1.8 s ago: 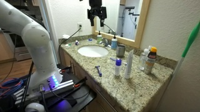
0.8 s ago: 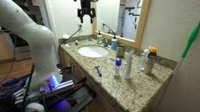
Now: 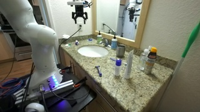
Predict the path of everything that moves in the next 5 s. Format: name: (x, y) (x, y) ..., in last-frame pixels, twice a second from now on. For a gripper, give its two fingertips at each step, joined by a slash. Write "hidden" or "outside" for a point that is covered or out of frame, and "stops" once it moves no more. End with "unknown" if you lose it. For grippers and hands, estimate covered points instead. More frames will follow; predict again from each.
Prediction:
gripper: (85, 24)/(77, 24) (82, 31)/(75, 31) (82, 28)/(76, 27) (83, 33)/(76, 31) (85, 33)/(80, 31) (87, 34)/(82, 33) (91, 37)/(86, 35) (92, 38)/(87, 37) (92, 40)/(87, 39) (92, 40)/(88, 39) (92, 39)/(90, 38)

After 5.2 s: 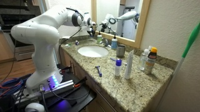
small blue floss container: (92, 36) (91, 24) (91, 15) (94, 12) (103, 12) (109, 11) (111, 11) (122, 13) (130, 16) (138, 29) (137, 46)
gripper: (93, 36)/(91, 36) (93, 25)/(91, 25) (92, 15)/(90, 14) (92, 14)/(90, 13) (105, 13)/(103, 13) (112, 11)/(112, 11) (110, 11)/(110, 11) (124, 13)/(126, 12) (131, 18)/(137, 15) (136, 26)/(143, 24) (133, 51)/(143, 50)

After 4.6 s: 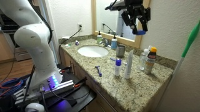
small blue floss container: (140, 32) (136, 50) (133, 63) (128, 73) (127, 73) (127, 70) (128, 65) (128, 71) (129, 72) (130, 57) (128, 45)
gripper: (137, 32)/(146, 30) (133, 50)/(144, 48) (129, 64)/(140, 64) (124, 75)/(134, 76) (124, 74)/(134, 76) (120, 71)/(129, 74) (123, 65)/(131, 68) (124, 72)/(133, 74) (124, 73)/(134, 75) (127, 62)/(138, 64) (125, 36)/(135, 36)

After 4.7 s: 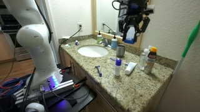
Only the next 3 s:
small blue floss container: (129, 41) (128, 48) (133, 75) (135, 91) (135, 98) (136, 101) (135, 103)
gripper: (125, 42)/(135, 42) (124, 46)/(133, 47) (129, 77)/(135, 84) (131, 85)/(136, 92) (130, 98)/(135, 107) (133, 98)/(138, 107) (130, 99)/(137, 109)

